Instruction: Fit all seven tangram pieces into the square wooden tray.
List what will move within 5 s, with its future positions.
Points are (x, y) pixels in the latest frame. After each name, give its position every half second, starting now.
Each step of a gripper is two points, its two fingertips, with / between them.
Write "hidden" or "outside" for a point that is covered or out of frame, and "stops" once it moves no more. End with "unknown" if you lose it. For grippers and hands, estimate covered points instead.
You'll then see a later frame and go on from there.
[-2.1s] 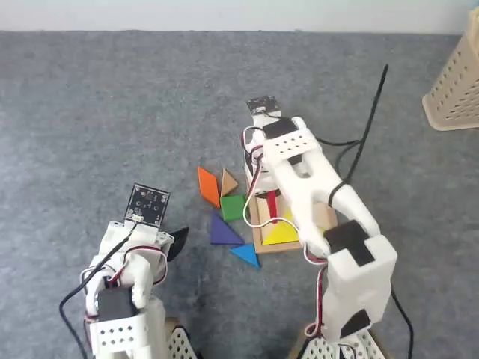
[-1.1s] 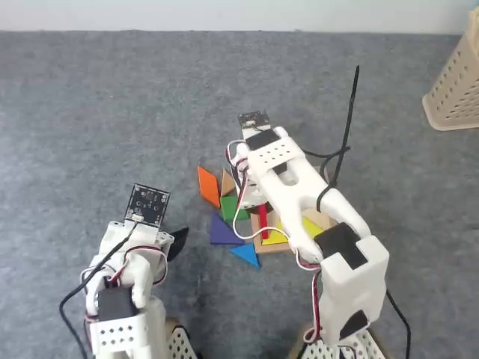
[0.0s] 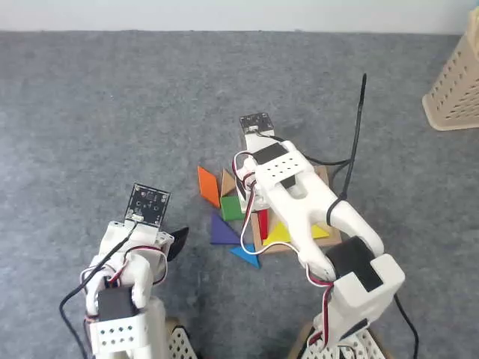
right gripper: (257, 205)/(267, 203) (257, 203)/(272, 200) (260, 197)/(276, 192) (263, 190)/(279, 184) (266, 198)/(281, 191) (268, 206)/(283, 197) (271, 214)/(284, 204) (247, 206)/(262, 195) (224, 197)/(240, 186) (209, 192)/(227, 181) (204, 196)/(220, 185)

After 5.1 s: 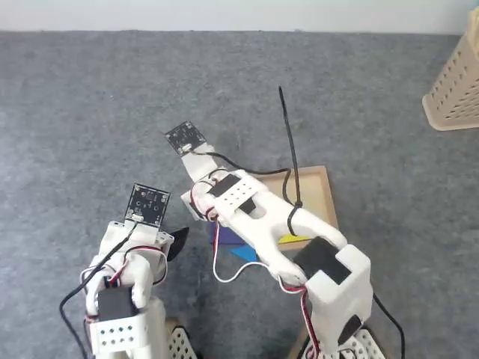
orange parallelogram: hidden (207, 177) (245, 159) (308, 187) (320, 199) (320, 201) (320, 204) (321, 207) (322, 211) stops
right gripper: (204, 197)/(219, 186) (204, 185)/(219, 176) (242, 170)/(256, 159) (304, 192)/(317, 183) (311, 201)/(329, 198) (311, 203)/(329, 200) (312, 205)/(329, 202) (313, 206)/(331, 203) (314, 208)/(333, 204) (318, 209)/(338, 205) (300, 197)/(319, 191)

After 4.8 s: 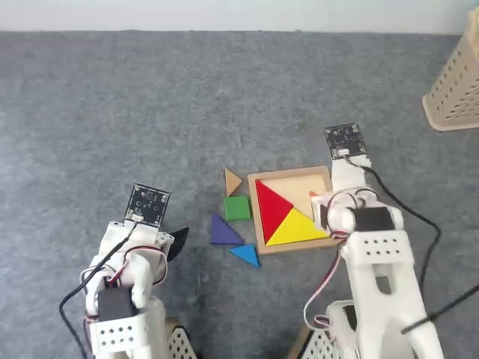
tan small triangle: (232, 182) (232, 182) (232, 182) (232, 183) (233, 192) (234, 199) hidden hidden hidden hidden hidden
green square: (237, 208) (237, 208) (237, 208) (237, 208) (237, 216) (238, 224) stops
right gripper: (329, 208)/(348, 205) (258, 179)/(275, 171) (223, 187)/(240, 177) (223, 190)/(240, 179) (223, 186)/(239, 177) (223, 177)/(240, 168) (226, 202)/(243, 192) (227, 203)/(242, 195) (230, 193)/(243, 185) (261, 181)/(273, 173) (305, 198)/(315, 187)

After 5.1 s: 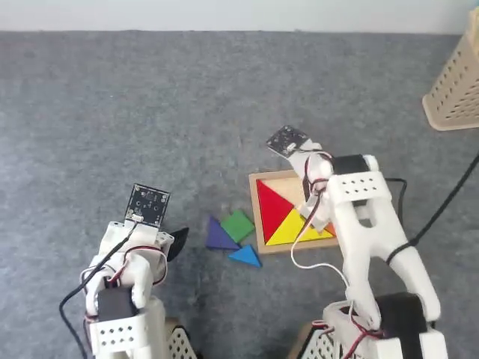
tan small triangle: hidden hidden (290, 223) (291, 223) (291, 223) hidden (296, 198) (296, 198) (298, 192) hidden hidden
right gripper: (305, 207)/(314, 196) (289, 224)/(290, 210) (290, 219)/(301, 206) (298, 214)/(312, 202) (288, 230)/(303, 217) (298, 223)/(310, 213) (301, 206)/(313, 198) (302, 202)/(314, 195) (300, 196)/(311, 188) (294, 186)/(305, 179) (285, 178)/(296, 171)

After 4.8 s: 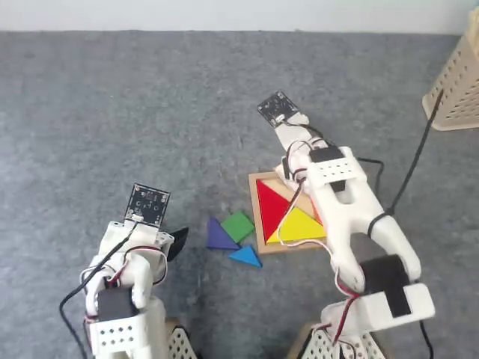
right gripper: (290, 181)/(300, 174) (285, 177)/(296, 172) (277, 188)/(288, 183) (278, 189)/(289, 184) (278, 190)/(289, 185) (278, 187)/(290, 182) (278, 180)/(290, 176) (284, 182)/(295, 178) (285, 188)/(296, 185) (290, 195)/(301, 190) (295, 201)/(306, 196)

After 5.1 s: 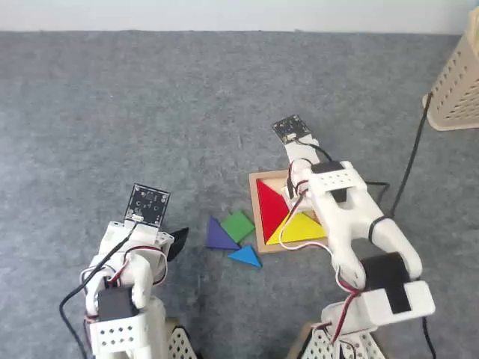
right gripper: (296, 202)/(307, 197) (304, 186)/(313, 181) (295, 190)/(304, 184) (294, 192)/(303, 186) (293, 189)/(300, 180) (278, 221)/(278, 209) (263, 222)/(270, 213) (249, 223)/(261, 216) (249, 220)/(264, 215) (259, 221)/(274, 216) (269, 214)/(284, 208)

